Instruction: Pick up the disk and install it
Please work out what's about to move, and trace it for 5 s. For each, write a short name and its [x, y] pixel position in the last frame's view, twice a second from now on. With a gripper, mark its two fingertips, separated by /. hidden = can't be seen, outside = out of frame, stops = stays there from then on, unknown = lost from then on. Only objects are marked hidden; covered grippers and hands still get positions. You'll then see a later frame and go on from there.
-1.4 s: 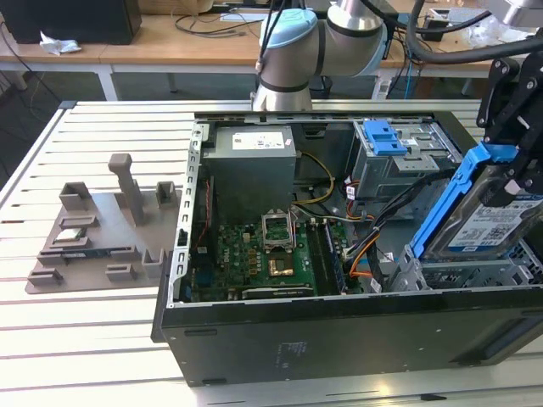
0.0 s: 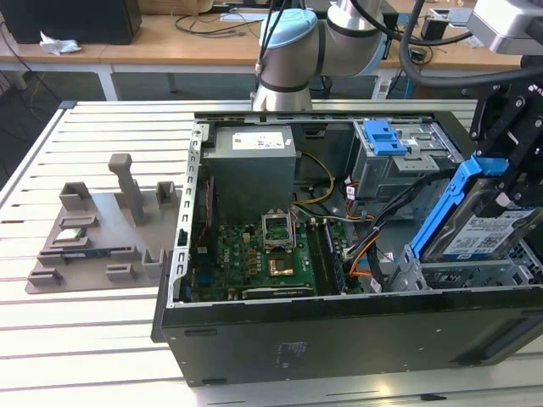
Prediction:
hard disk in blue caddy: [473, 215] [468, 226] [464, 236] [460, 247] [456, 258] [454, 263] stops
black two-finger gripper: [481, 214]/[473, 197] [479, 212]/[472, 197] [478, 210]/[471, 196] [476, 208]/[470, 196] [474, 207]/[469, 196] [474, 205]/[469, 195] [476, 203]/[471, 193] [478, 201]/[473, 191] [480, 199]/[475, 190] [482, 197]/[477, 188] [487, 195]/[482, 186]

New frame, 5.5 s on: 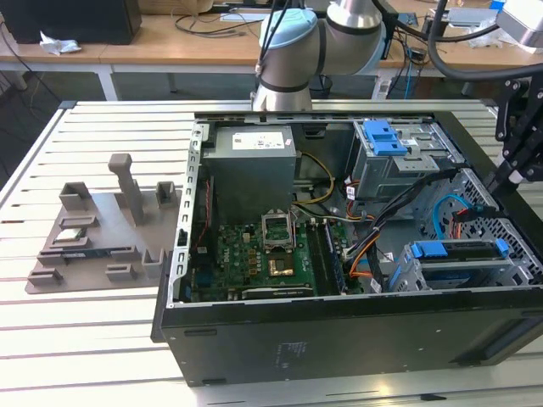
black two-finger gripper: [492, 192]/[487, 183] [496, 190]/[491, 182] [499, 190]/[494, 182] [501, 190]/[497, 182] [501, 189]/[497, 181] [502, 190]/[496, 181] [503, 200]/[493, 183] [498, 209]/[485, 190] [491, 216]/[477, 198] [485, 219]/[473, 203] [483, 218]/[475, 207]

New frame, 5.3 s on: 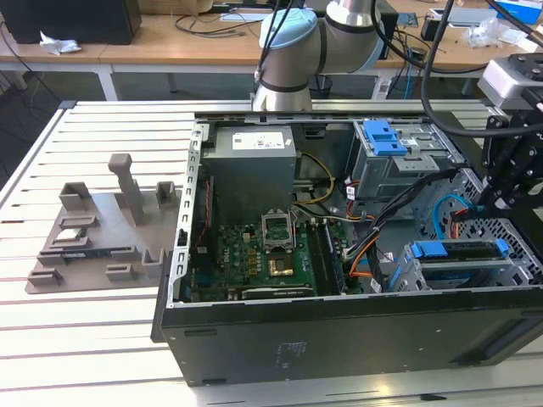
power cable with black connector: [467, 219] [467, 220] [467, 222] [466, 224] [466, 227] [465, 230] stops
black two-finger gripper: [481, 217]/[476, 209] [482, 219]/[477, 212] [482, 223]/[477, 216] [481, 230]/[476, 222] [480, 237]/[475, 229] [479, 243]/[474, 236] [477, 243]/[472, 236] [476, 243]/[471, 236] [475, 244]/[470, 236] [474, 246]/[469, 238] [479, 237]/[474, 230]

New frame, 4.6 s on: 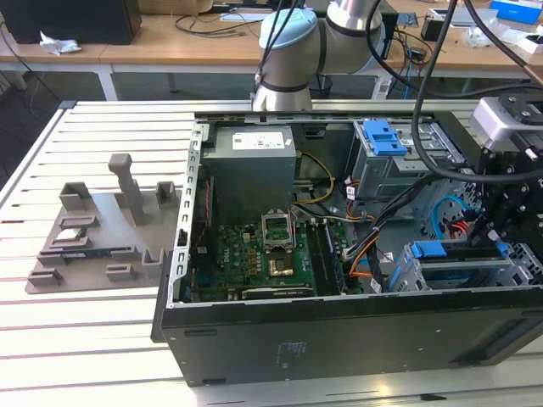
black two-finger gripper: [473, 246]/[468, 238] [480, 235]/[475, 227] [487, 224]/[482, 216] [494, 215]/[488, 207] [497, 211]/[491, 203] [497, 210]/[492, 202] [497, 211]/[491, 201] [497, 214]/[484, 195] [490, 220]/[476, 198] [483, 226]/[470, 204] [480, 228]/[467, 208]

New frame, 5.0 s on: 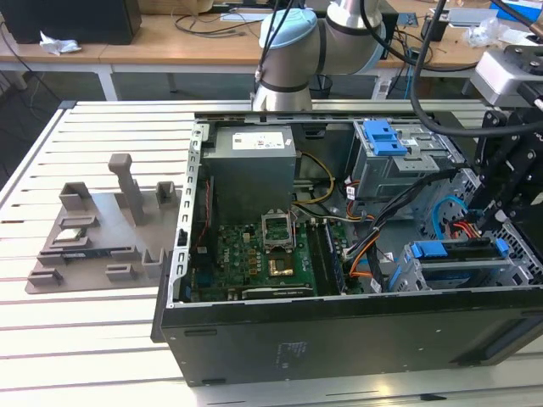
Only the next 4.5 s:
blue SATA data cable: [451, 213] [452, 214] [452, 216] [453, 221] [453, 224] stops
black two-finger gripper: [480, 228]/[467, 208] [477, 225]/[469, 213] [475, 226]/[470, 218] [475, 237]/[470, 230] [473, 245]/[468, 238] [468, 248]/[464, 241] [466, 246]/[461, 239] [465, 244]/[460, 237] [466, 243]/[462, 235] [468, 241]/[463, 232]

